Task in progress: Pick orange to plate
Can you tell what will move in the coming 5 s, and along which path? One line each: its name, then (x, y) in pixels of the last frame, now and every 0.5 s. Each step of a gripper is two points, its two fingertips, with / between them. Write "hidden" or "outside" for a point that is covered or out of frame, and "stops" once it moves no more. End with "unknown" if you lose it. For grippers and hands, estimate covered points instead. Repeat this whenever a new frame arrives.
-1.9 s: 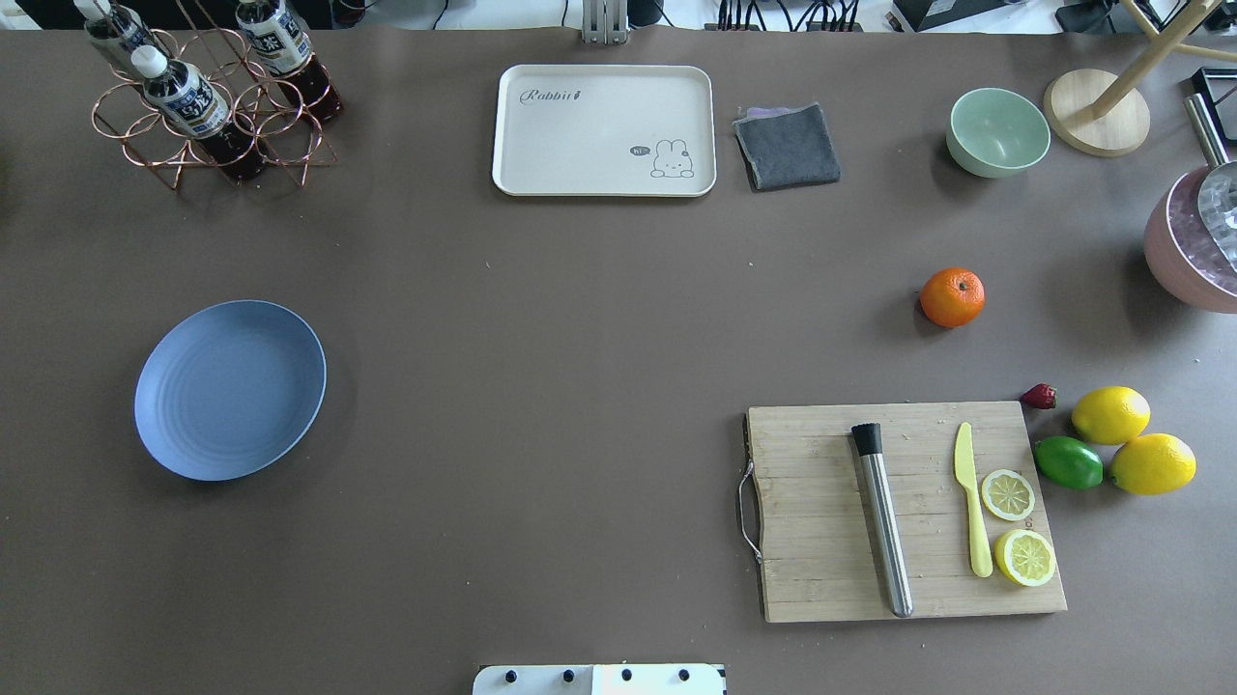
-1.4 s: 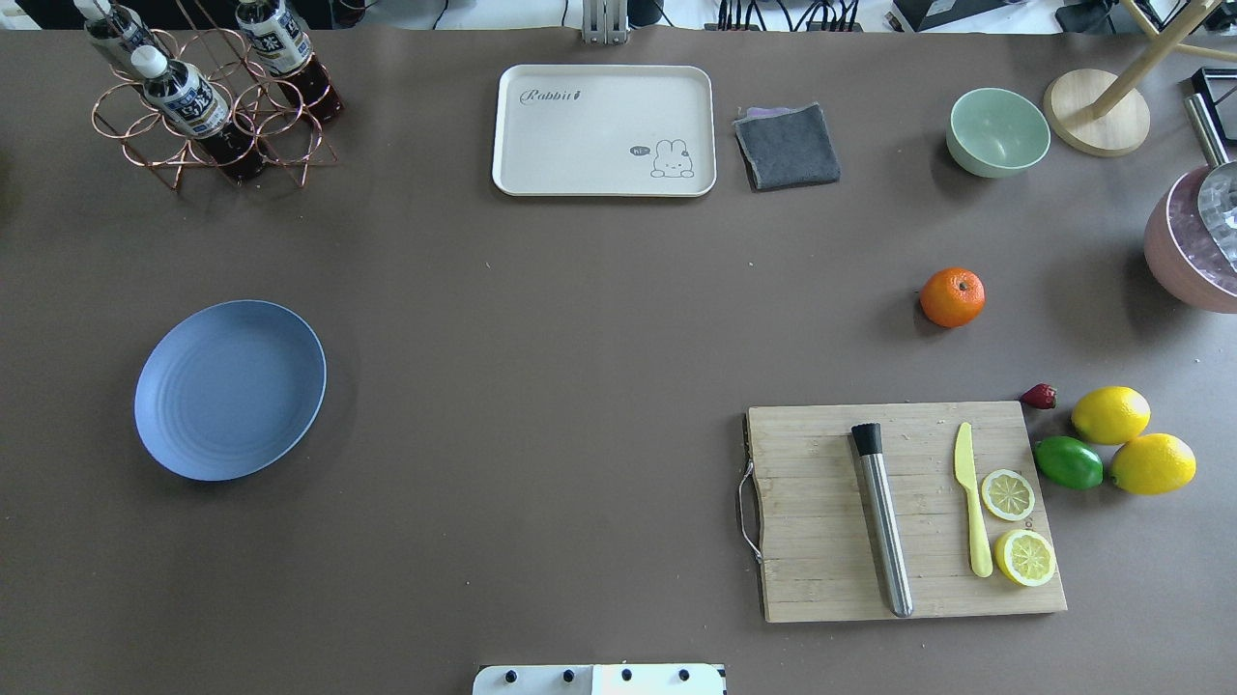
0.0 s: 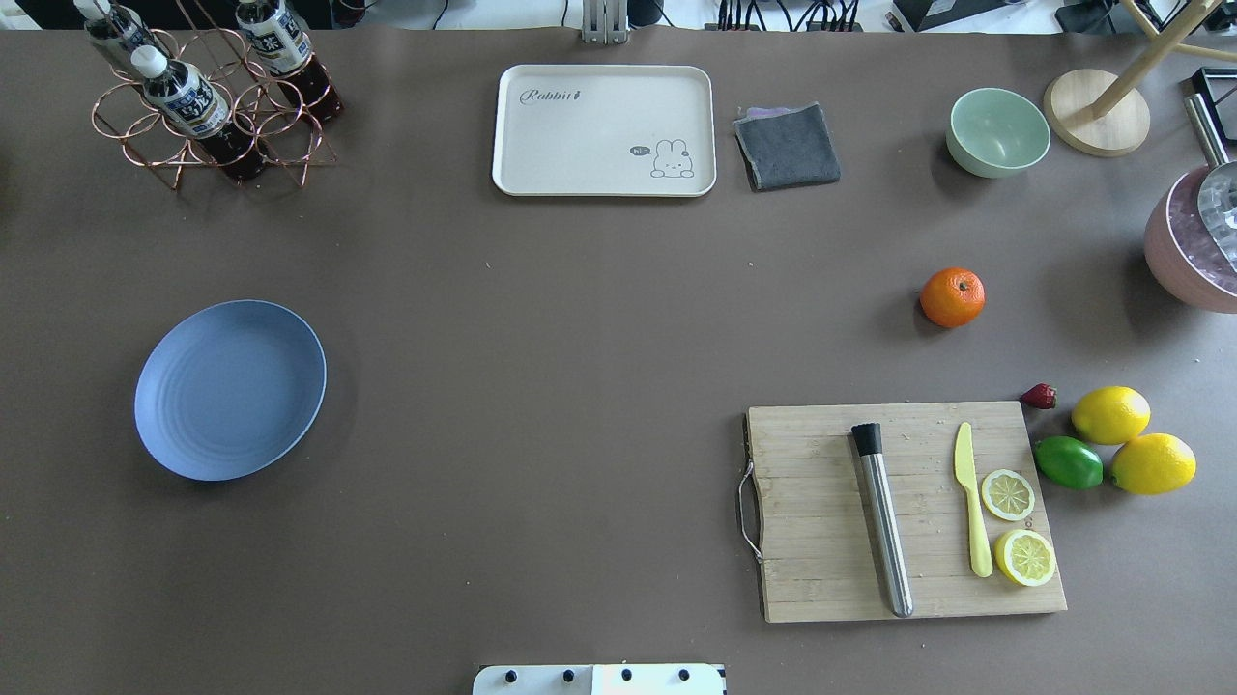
blue plate: (230, 390) (230, 390) (230, 390) (230, 390) (230, 390) (230, 390) (239, 394) (314, 357) (412, 341) (510, 346) (608, 351)
robot's left gripper: outside outside outside/(53, 290) (91, 335)/(144, 340) (135, 360)/(175, 364) (152, 371)/(188, 375) (177, 379)/(184, 380) (236, 349)/(239, 349) (422, 320)/(426, 319) (521, 349)/(524, 348) (522, 343)/(542, 339)
robot's right gripper: outside outside (1143, 231)/(1228, 236) (1084, 252)/(1165, 259) (1079, 255)/(1160, 261) (1077, 258)/(1158, 263) (1076, 259)/(1157, 264) (1075, 259)/(1156, 264) (1071, 258)/(1152, 262) (1065, 258)/(1145, 263) (1058, 259)/(1138, 263)

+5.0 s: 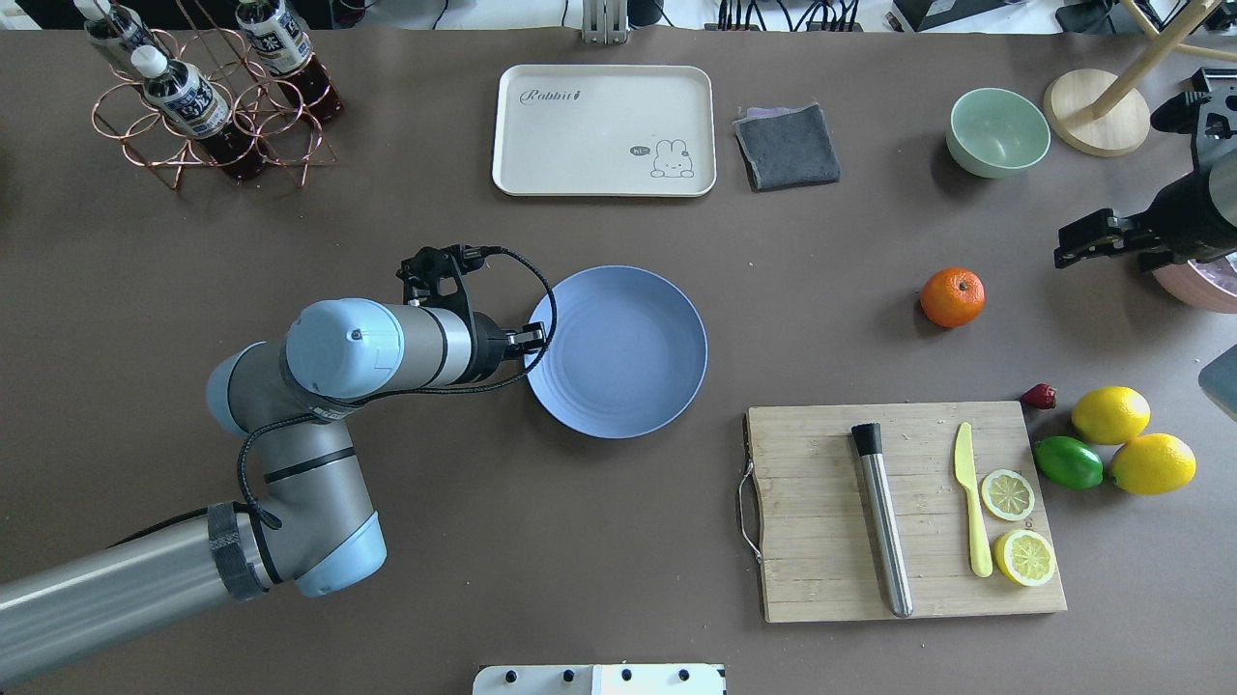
orange: (951, 297) (951, 297) (951, 297) (951, 297) (951, 297) (944, 295) (936, 293) (859, 294) (700, 300) (645, 318) (614, 338)
robot's left gripper: (513, 339)/(540, 333) (329, 269)/(400, 264) (2, 195)/(76, 215) outside outside outside outside outside outside outside outside
robot's right gripper: (1056, 259)/(1135, 263) (1010, 253)/(1086, 254) (968, 250)/(1042, 249) (935, 248)/(1007, 245) (927, 272)/(997, 268) (920, 289)/(986, 284) (906, 303)/(970, 298) (863, 288)/(916, 287) (676, 295)/(732, 304) (599, 315)/(652, 326) (582, 325)/(647, 339)

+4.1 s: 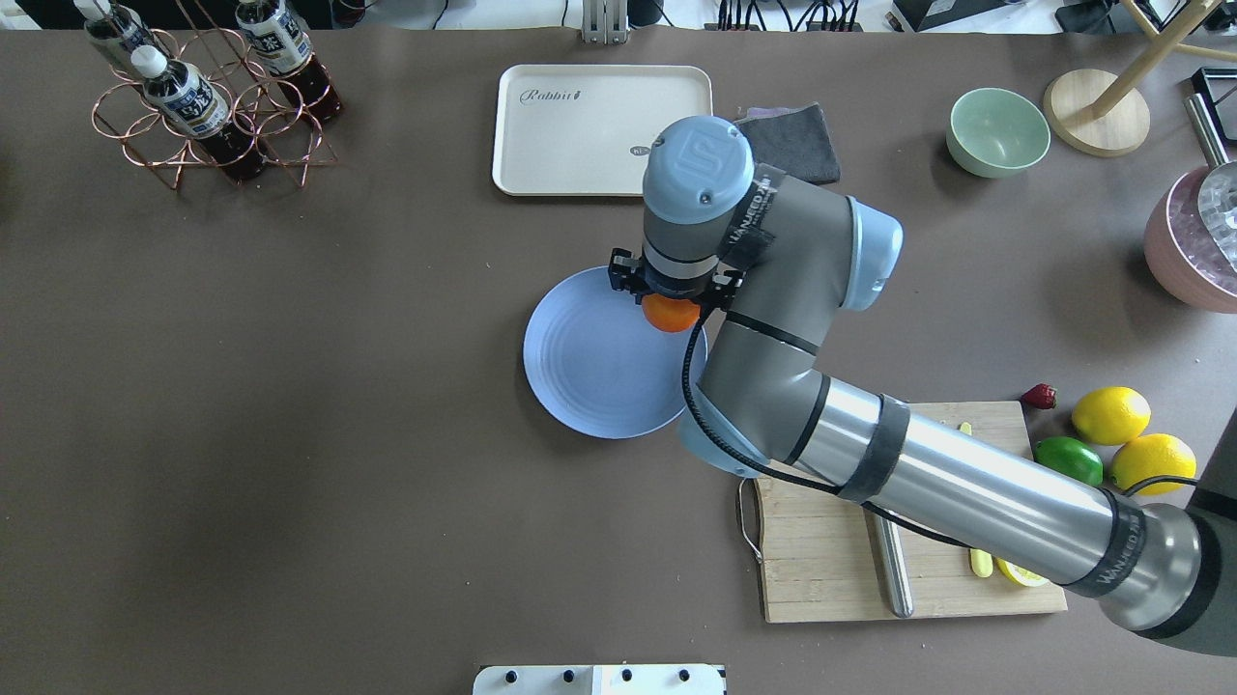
orange: (671, 301) (639, 321) (611, 340) stops
robot's right gripper: (650, 297)/(706, 307) (595, 320)/(648, 331) (578, 323)/(646, 337) (574, 271)/(648, 290) (717, 187)/(799, 201) (982, 160)/(1068, 156) outside outside outside stops

